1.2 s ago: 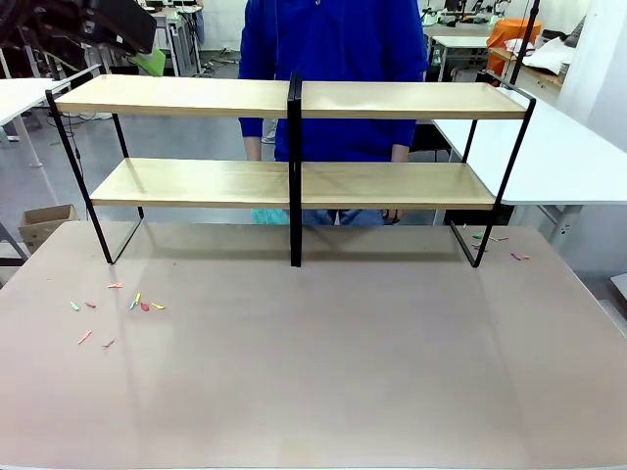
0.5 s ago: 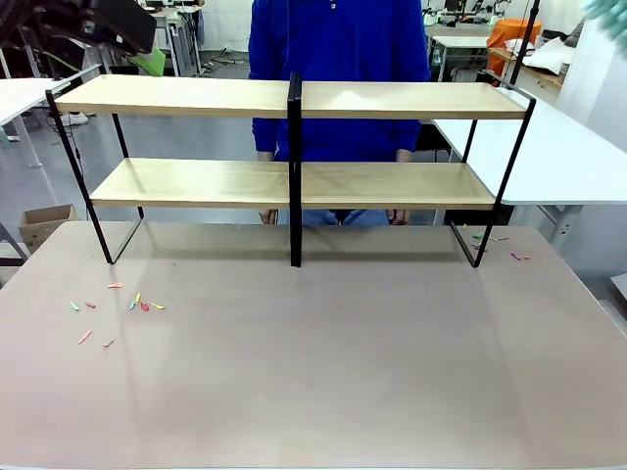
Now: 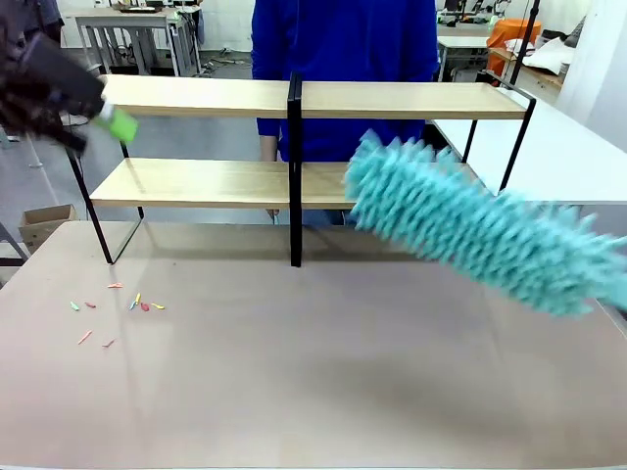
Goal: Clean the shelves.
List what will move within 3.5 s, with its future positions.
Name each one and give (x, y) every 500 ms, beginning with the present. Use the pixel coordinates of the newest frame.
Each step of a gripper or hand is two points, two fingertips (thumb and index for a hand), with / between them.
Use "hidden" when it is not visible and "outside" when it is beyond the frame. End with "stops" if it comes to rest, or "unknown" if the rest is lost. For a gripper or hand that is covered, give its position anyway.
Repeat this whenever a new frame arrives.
turquoise microfiber duster: (509, 237) (425, 272) (433, 298) (429, 338) (433, 337) stops
hand on the left: (277, 211)/(273, 219) (288, 207)/(284, 214) (309, 207)/(306, 214) (313, 207)/(309, 215) (309, 208)/(305, 215) stops
hand on the right: (394, 211)/(400, 220) (402, 211)/(398, 219) (418, 210)/(414, 219) (417, 210)/(413, 219) (412, 211)/(408, 219) stops
robot's left gripper: (129, 142)/(89, 153) (73, 215)/(78, 259) (90, 218)/(91, 265) (81, 217)/(83, 264) stops
robot's right gripper: outside (525, 308)/(526, 313) (529, 324)/(531, 328) (528, 304)/(540, 331) (575, 287)/(594, 294) (594, 322)/outside (538, 269)/(564, 216) (532, 292)/(557, 240)

